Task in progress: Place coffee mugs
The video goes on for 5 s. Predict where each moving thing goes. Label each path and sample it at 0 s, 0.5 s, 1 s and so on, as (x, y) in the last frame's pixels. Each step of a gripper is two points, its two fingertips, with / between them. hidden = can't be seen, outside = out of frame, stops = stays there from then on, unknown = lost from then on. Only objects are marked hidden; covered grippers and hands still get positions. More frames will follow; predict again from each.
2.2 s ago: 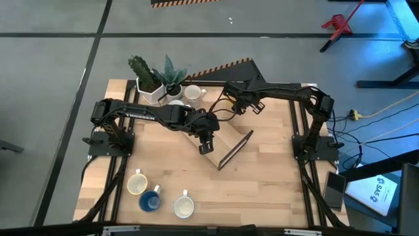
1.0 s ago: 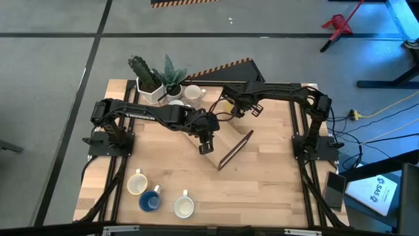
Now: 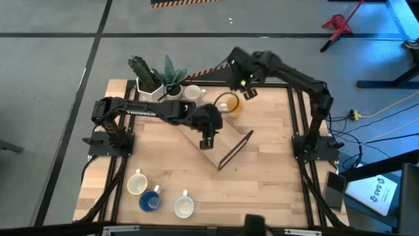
orange mug: (234, 107) (234, 107) (234, 107) (234, 107) (234, 107) (234, 107) (234, 107) (234, 107) (231, 106) (229, 104) (218, 106)
robot's left gripper: (219, 129)/(219, 132) (224, 109)/(224, 112) (235, 91)/(235, 94) (237, 100)/(238, 103) (237, 97)/(238, 106) (237, 97)/(239, 106) (238, 106)/(239, 114) (235, 108)/(236, 115) (233, 110)/(233, 115) (235, 110)/(235, 110) (220, 124)/(220, 124)
robot's right gripper: (239, 85)/(236, 77) (260, 64)/(261, 54) (264, 65)/(265, 56) (264, 65)/(265, 56) (266, 64)/(268, 53) (316, 75)/(322, 64) (316, 92)/(321, 82) (308, 96)/(312, 86) stops

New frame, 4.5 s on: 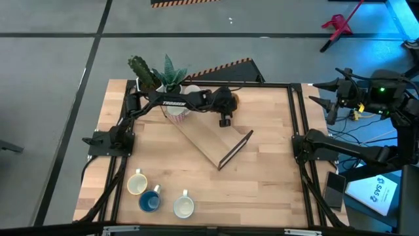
orange mug: (229, 104) (218, 106) (211, 109) (209, 111) (209, 113) stops
robot's left gripper: (235, 110)/(235, 110) (220, 124)/(220, 124) (209, 121)/(209, 122) (209, 120)/(209, 121) (209, 122)/(209, 122) (208, 122)/(208, 123) (209, 119)/(207, 123) (213, 113)/(211, 117) (198, 122)/(196, 127) (163, 153)/(164, 158) (150, 183)/(152, 187)

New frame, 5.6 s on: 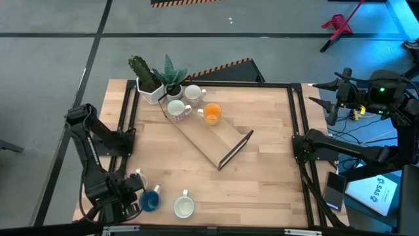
cream mug: (137, 184) hidden hidden hidden hidden hidden hidden (228, 131) (229, 130) stops
robot's left gripper: (135, 190)/(136, 195) (136, 191)/(137, 195) (136, 192)/(136, 193) (143, 175)/(144, 176) (178, 146)/(178, 146) (209, 130)/(209, 131) (225, 133)/(224, 133) (224, 139)/(224, 140) stops

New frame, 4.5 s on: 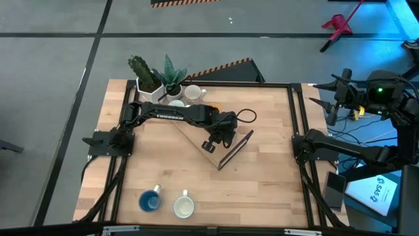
blue mug: (150, 201) (150, 201) (150, 201) (150, 201) (150, 201) (150, 201) (152, 197) (155, 192) (161, 184) (175, 163) (189, 142)
robot's left gripper: (225, 137)/(223, 139) (227, 137)/(224, 141) (231, 132)/(229, 136) (197, 151)/(196, 156) (159, 182)/(160, 186) (151, 190)/(153, 194) (150, 188)/(151, 193) (154, 191)/(154, 191) (155, 175)/(156, 175) (175, 148)/(175, 148) (185, 131)/(185, 131)

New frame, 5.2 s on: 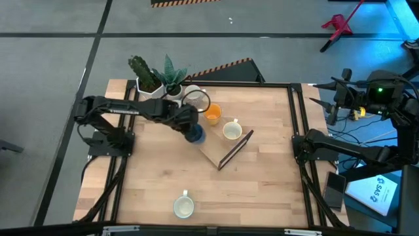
robot's left gripper: (189, 127)/(190, 127) (189, 123)/(189, 123) (189, 123)/(189, 123) (190, 123)/(190, 123) (190, 123)/(191, 124) (191, 122)/(194, 125) (189, 118)/(192, 122) (184, 164)/(187, 169) (183, 189)/(186, 195) (175, 198)/(177, 204) (174, 196)/(176, 201)

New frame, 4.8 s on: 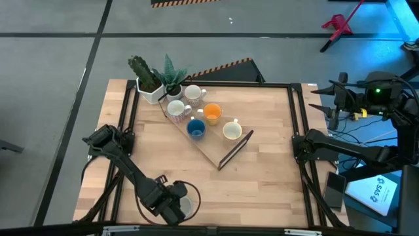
pale grey-green mug: (183, 206) (181, 197) (195, 163) (204, 155) (210, 150) (211, 148) (211, 147) (212, 146) (214, 145) stops
robot's left gripper: (173, 197)/(176, 202) (180, 193)/(180, 194) (192, 159)/(193, 160) (202, 147)/(202, 148) (207, 144)/(208, 145) (208, 140)/(208, 141) stops

